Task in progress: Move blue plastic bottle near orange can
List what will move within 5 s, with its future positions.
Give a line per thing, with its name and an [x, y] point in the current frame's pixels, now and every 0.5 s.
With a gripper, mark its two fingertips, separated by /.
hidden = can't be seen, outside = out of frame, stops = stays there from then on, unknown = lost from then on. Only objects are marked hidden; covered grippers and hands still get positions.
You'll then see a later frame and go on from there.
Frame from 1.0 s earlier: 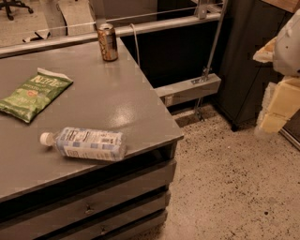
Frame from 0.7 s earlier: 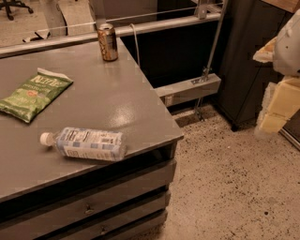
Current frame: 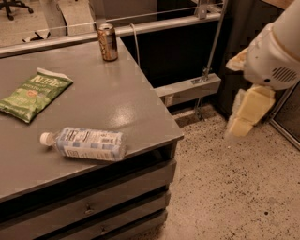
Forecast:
blue-labelled plastic bottle: [85, 143] [85, 143] [85, 143] [85, 143] [85, 143] [85, 143] [85, 143] [94, 135] [113, 120] [112, 116] [108, 104]
robot gripper with yellow fingers: [226, 66]/[228, 137] [187, 82]/[184, 149] [154, 94]/[150, 157] [135, 99]/[129, 162] [120, 104]/[112, 168] [113, 114]/[105, 171] [104, 130]/[99, 162] [112, 122]/[109, 148] [129, 107]/[127, 131] [127, 103]/[126, 127] [123, 90]/[123, 113]

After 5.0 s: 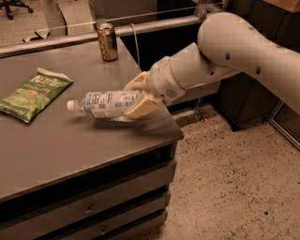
blue-labelled plastic bottle: [108, 104] [107, 88] [112, 78] [114, 71] [114, 64] [111, 62] stops
robot gripper with yellow fingers: [123, 90]/[123, 113] [121, 73]/[123, 96] [125, 63]/[127, 86] [126, 58]/[129, 81] [126, 53]/[127, 74] [122, 50]/[124, 71] [120, 50]/[123, 71] [120, 50]/[122, 71] [121, 50]/[123, 72] [125, 34]/[129, 83] [134, 32]/[134, 82]

